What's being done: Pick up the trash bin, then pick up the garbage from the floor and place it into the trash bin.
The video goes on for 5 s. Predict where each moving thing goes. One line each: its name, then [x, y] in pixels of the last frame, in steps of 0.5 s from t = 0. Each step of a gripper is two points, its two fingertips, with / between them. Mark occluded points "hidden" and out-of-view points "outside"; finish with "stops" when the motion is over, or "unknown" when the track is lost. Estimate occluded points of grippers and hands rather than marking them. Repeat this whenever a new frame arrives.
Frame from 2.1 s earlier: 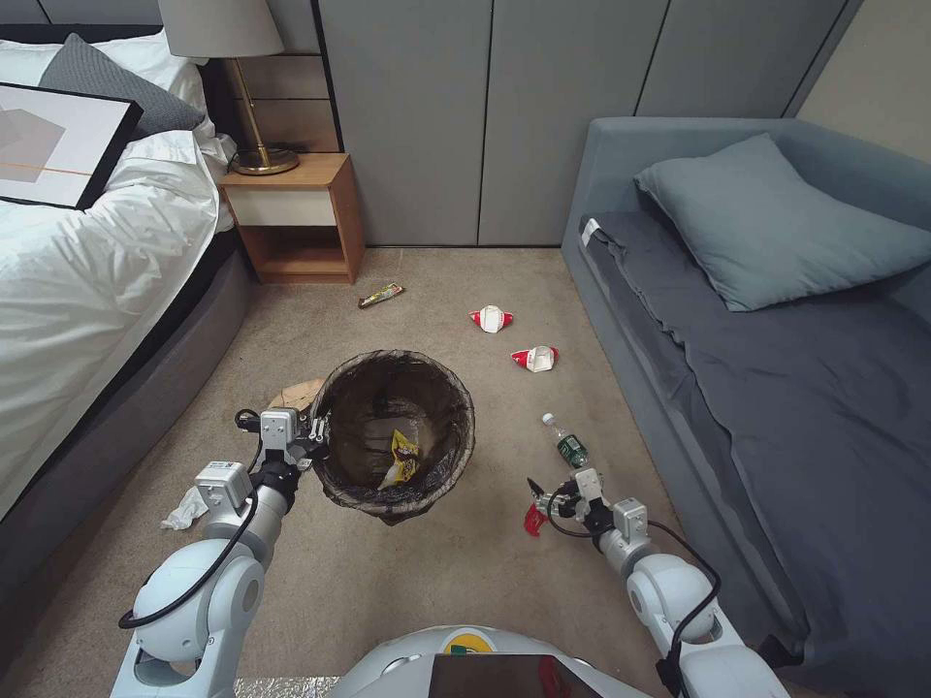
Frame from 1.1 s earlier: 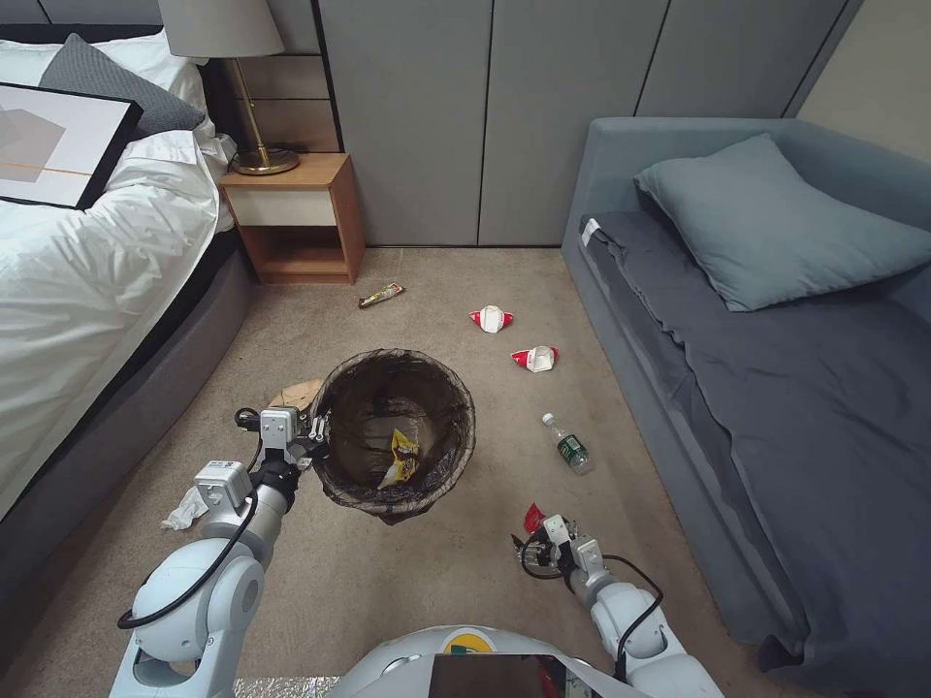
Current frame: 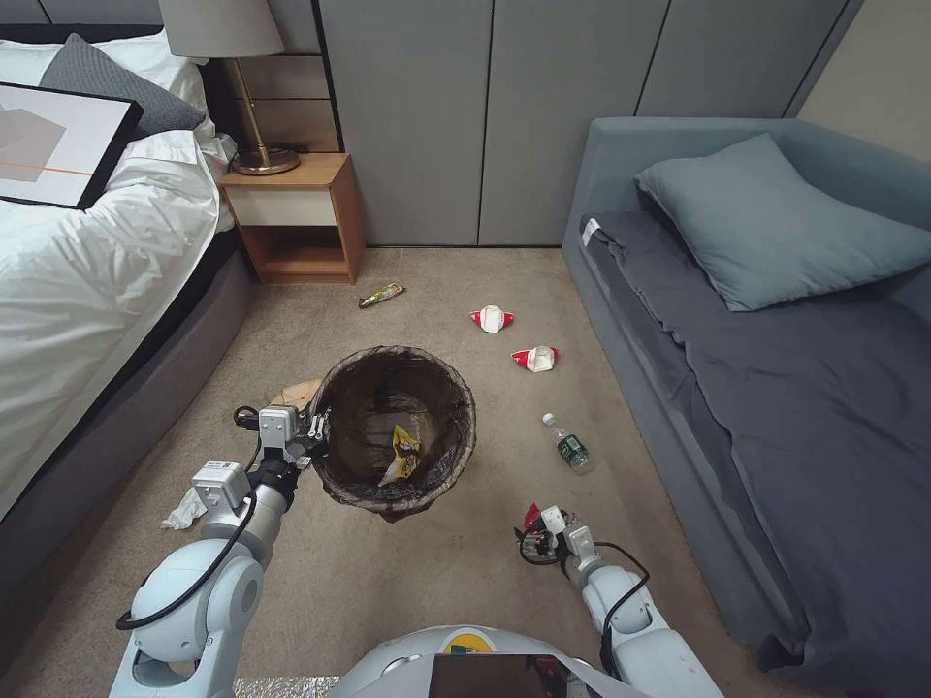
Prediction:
small red wrapper: [534, 519] [534, 519] [534, 519] [534, 519] [537, 522] [538, 525] [568, 530] [586, 534] [586, 534] hidden [586, 534]
robot's right gripper: [551, 513]/[513, 531] [553, 509]/[515, 528] [551, 507]/[514, 526] [547, 511]/[513, 528] [544, 524]/[521, 537] [551, 532]/[532, 542] [542, 524]/[542, 524] [540, 520]/[540, 520] [542, 501]/[539, 502] [579, 516]/[552, 527] [604, 533]/[559, 551]

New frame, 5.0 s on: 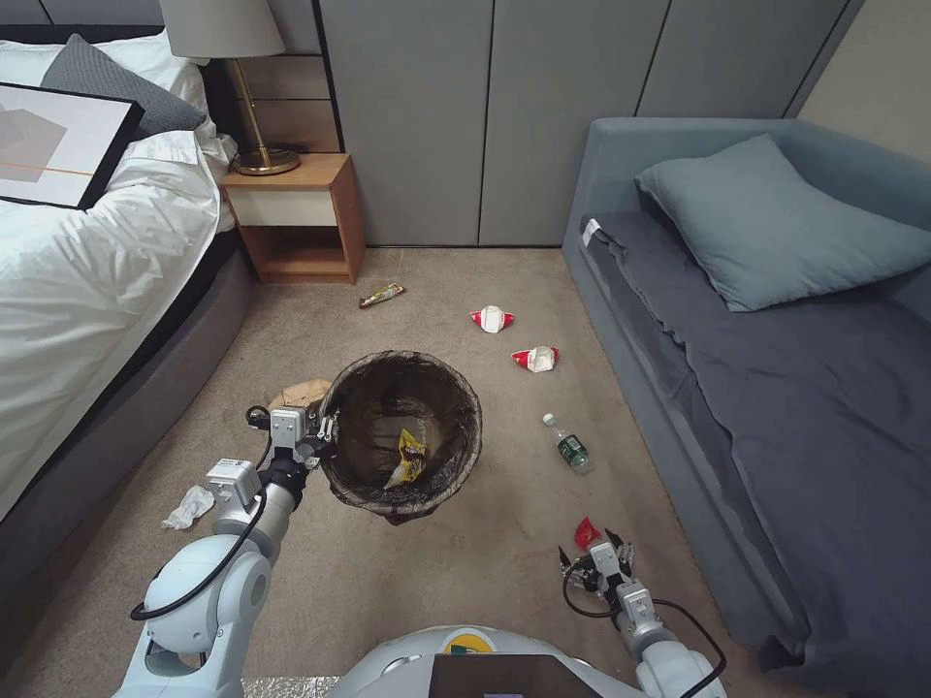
small red wrapper: [586, 534] [586, 534] [586, 534] [586, 534] [586, 534] [586, 534] [583, 539] [579, 478] [574, 416] [529, 386] [458, 378]
robot's right gripper: [604, 533]/[559, 551] [604, 538]/[560, 554] [606, 535]/[563, 549] [607, 532]/[565, 545] [607, 528]/[566, 541] [597, 531]/[571, 540] [585, 539]/[582, 540] [587, 514]/[587, 514] [586, 433]/[586, 433] [528, 369]/[528, 369] [455, 374]/[455, 374]

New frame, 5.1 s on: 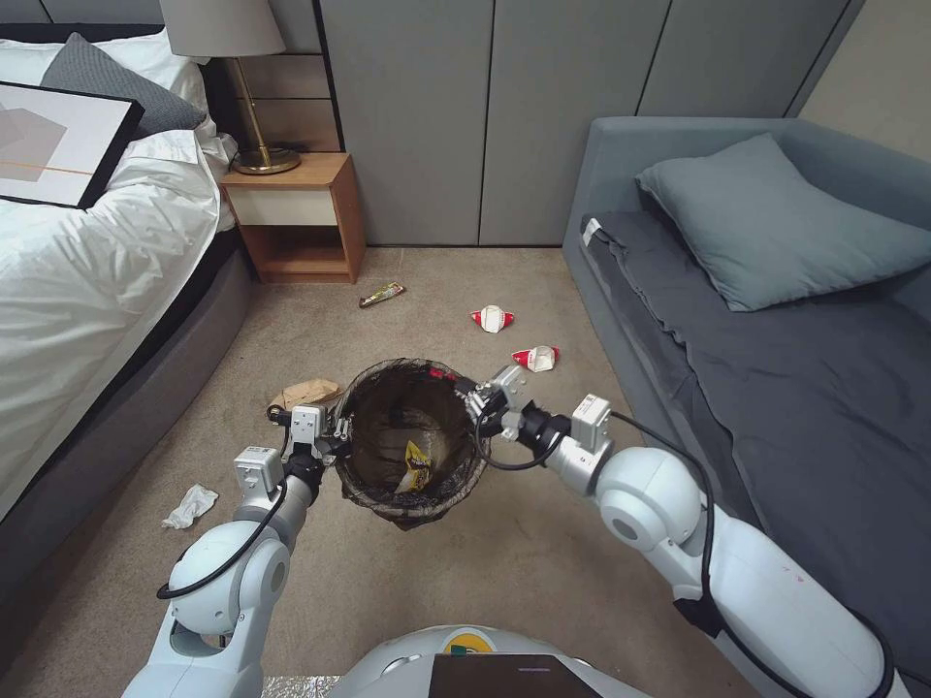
small red wrapper: [444, 377] [419, 414] [426, 424] [433, 433] [439, 442] [429, 438] stops
plastic bottle with green label: hidden [569, 445] [569, 445] [569, 445] [569, 445] [569, 445] [571, 452] [574, 468] [580, 489] [586, 512] [589, 521]
crushed red and white paper cup: [535, 358] [535, 358] [535, 358] [535, 358] [535, 358] [535, 358] [537, 363] [539, 373] [542, 387] [547, 401] [548, 407]
robot's right gripper: [447, 381]/[446, 381] [423, 418]/[417, 422] [436, 417]/[405, 444] [477, 391]/[429, 427] [557, 353]/[501, 377] [638, 382]/[574, 394] [676, 419]/[609, 427] [673, 423]/[606, 431] [672, 429]/[606, 437] [671, 430]/[605, 438] [646, 442]/[589, 451]

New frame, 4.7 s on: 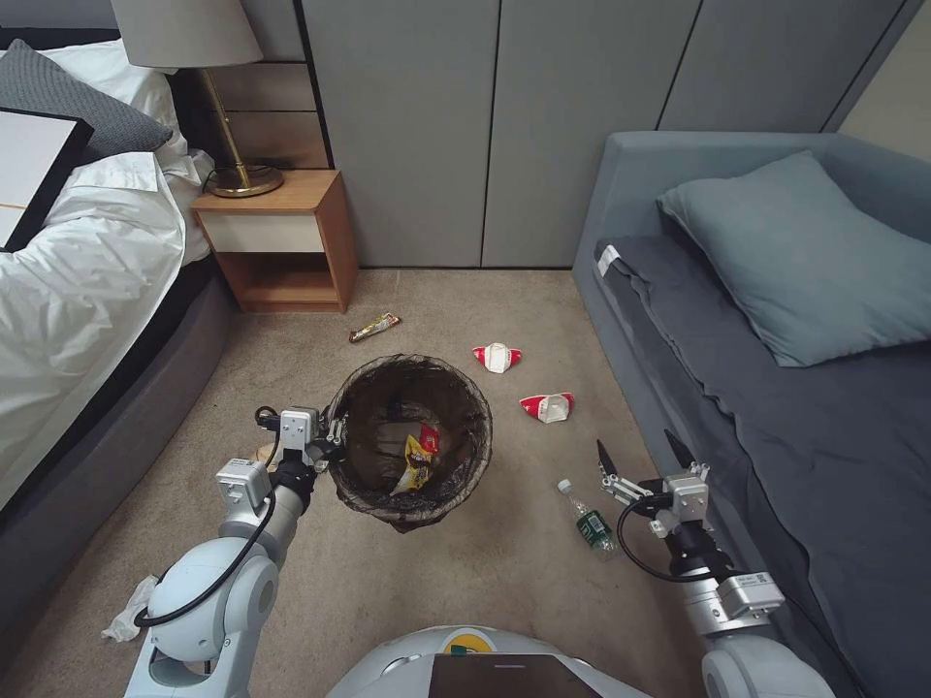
plastic bottle with green label: [589, 521] [589, 521] [589, 521] [589, 521] [589, 521] [589, 521] [588, 510] [583, 441] [577, 372] [504, 365] [443, 401]
robot's right gripper: [664, 434]/[600, 443] [629, 444]/[578, 454] [599, 468]/[558, 479] [602, 492]/[562, 502] [601, 503]/[561, 513] [599, 521]/[564, 529] [591, 518]/[575, 522] [607, 439]/[591, 443] [586, 355]/[567, 361] [491, 358]/[474, 368] [432, 399]/[416, 414]

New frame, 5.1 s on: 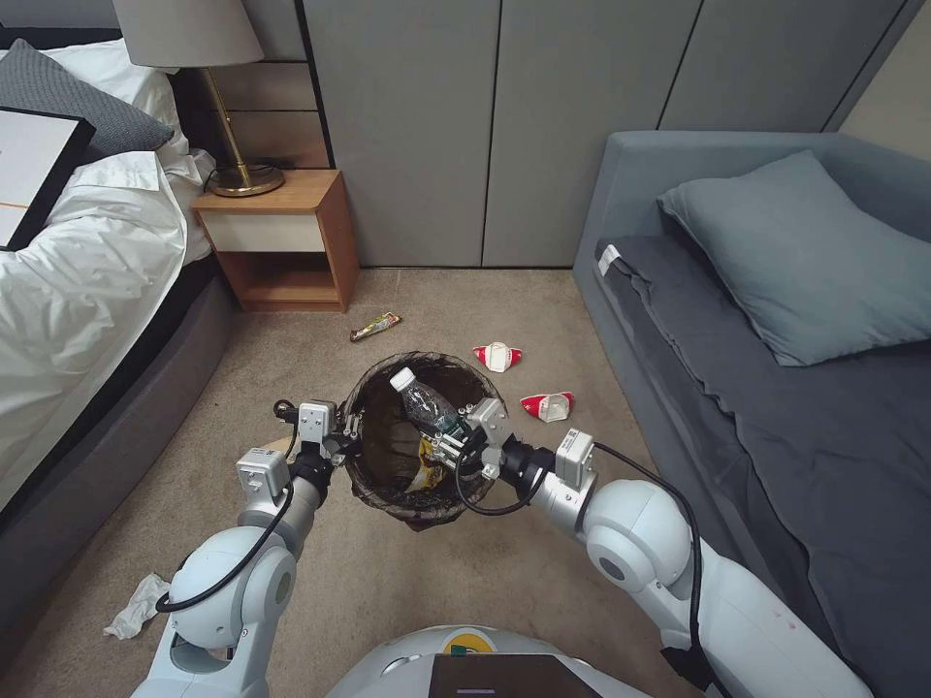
plastic bottle with green label: [432, 410] [438, 435] [431, 440] [425, 437] [417, 436] stops
crushed red and white paper cup: [548, 407] [548, 407] [548, 407] [548, 407] [548, 407] [549, 409] [552, 421] [556, 441] [560, 461] [563, 480] [564, 484]
robot's right gripper: [429, 406]/[414, 421] [459, 394]/[414, 430] [499, 365]/[448, 399] [588, 348]/[527, 362] [636, 411]/[572, 422] [652, 442]/[586, 451] [654, 446]/[588, 454] [654, 448]/[588, 455] [654, 450]/[588, 456] [654, 453]/[589, 460] [649, 445]/[587, 452]

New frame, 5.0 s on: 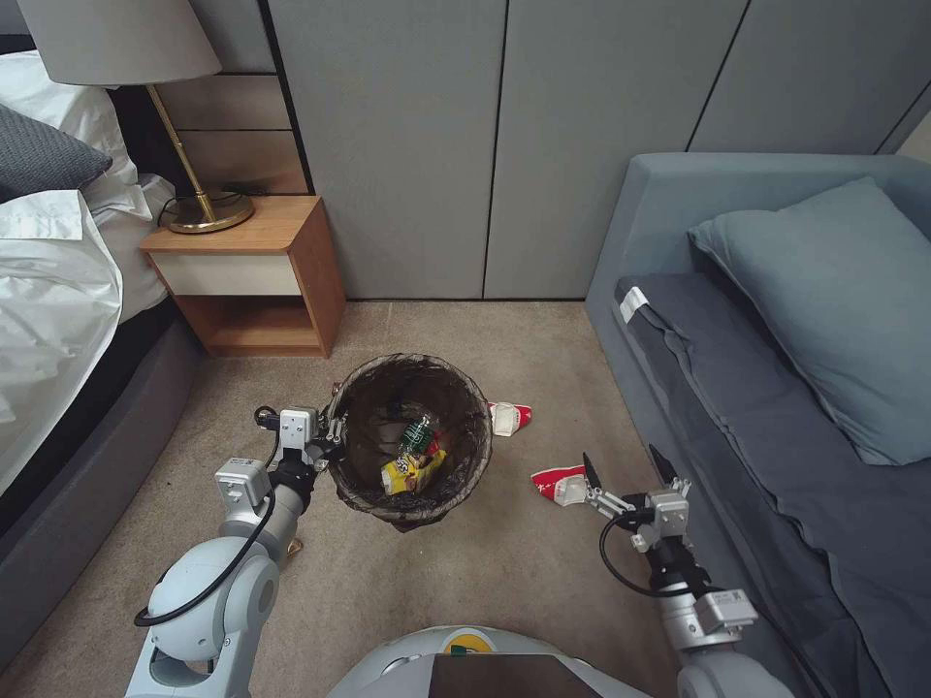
robot's right gripper: [649, 445]/[587, 452] [638, 410]/[587, 422] [605, 422]/[565, 440] [584, 448]/[547, 465] [575, 461]/[539, 478] [576, 465]/[541, 482] [582, 474]/[548, 490] [585, 477]/[550, 493] [581, 480]/[553, 493] [570, 487]/[561, 491] [569, 478]/[569, 478]

